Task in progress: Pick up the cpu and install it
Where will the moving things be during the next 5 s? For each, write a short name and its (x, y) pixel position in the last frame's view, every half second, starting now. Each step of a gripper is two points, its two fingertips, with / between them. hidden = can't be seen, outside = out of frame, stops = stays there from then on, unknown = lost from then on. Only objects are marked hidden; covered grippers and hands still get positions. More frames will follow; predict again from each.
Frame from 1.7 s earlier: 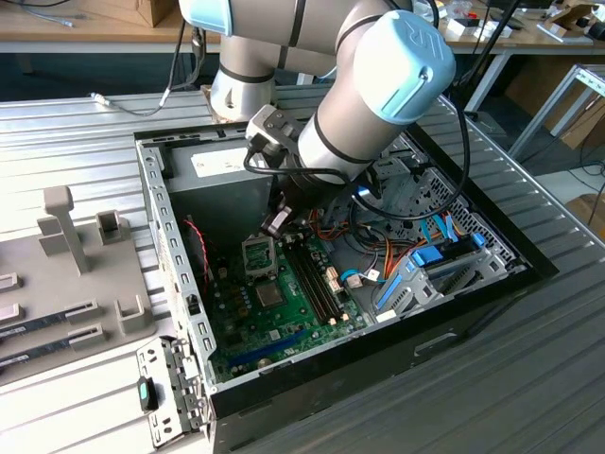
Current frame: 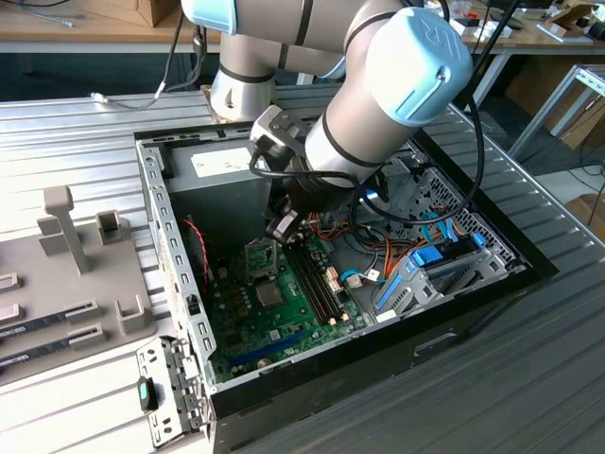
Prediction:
gripper: (275, 230)/(274, 230) (275, 229)/(275, 229) (276, 229)/(275, 229) (284, 231)/(284, 232) (288, 232)/(288, 232) (284, 230)/(283, 230) (276, 233)/(276, 233) (273, 236)/(273, 237) (268, 237)/(268, 237) (269, 231)/(268, 231) (269, 227)/(269, 227)

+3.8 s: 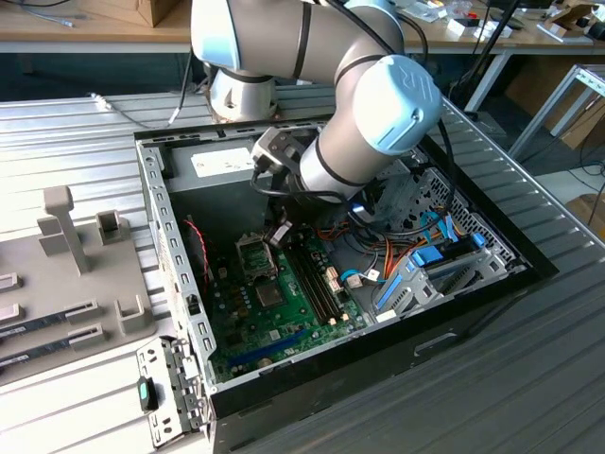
gripper: (270, 237)/(269, 237) (269, 232)/(268, 233) (269, 228)/(269, 228) (269, 227)/(269, 227) (270, 224)/(269, 225) (273, 226)/(273, 226) (272, 229)/(272, 229) (271, 232)/(271, 232) (267, 236)/(267, 236) (263, 236)/(263, 237) (265, 241)/(265, 241)

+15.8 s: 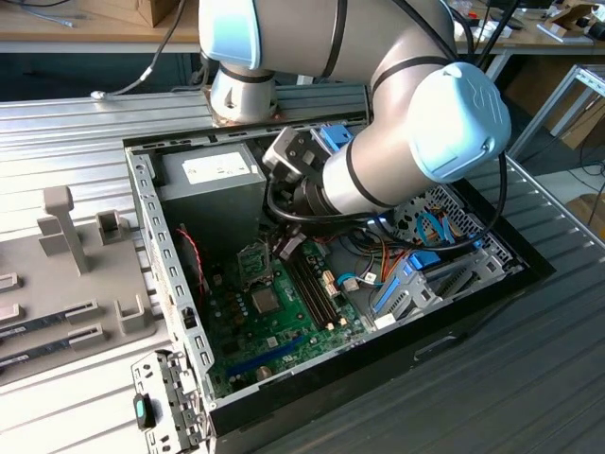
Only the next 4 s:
metal CPU socket cover: (255, 265) (256, 266) (257, 269) (258, 275) (259, 281) (260, 287) (263, 296) (267, 301) (270, 303)
gripper: (273, 238)/(273, 238) (274, 240)/(274, 241) (276, 244)/(276, 245) (278, 248)/(278, 249) (280, 254)/(280, 254) (283, 260)/(283, 261) (285, 264)/(285, 264) (287, 265)/(287, 266) (283, 257)/(283, 258)

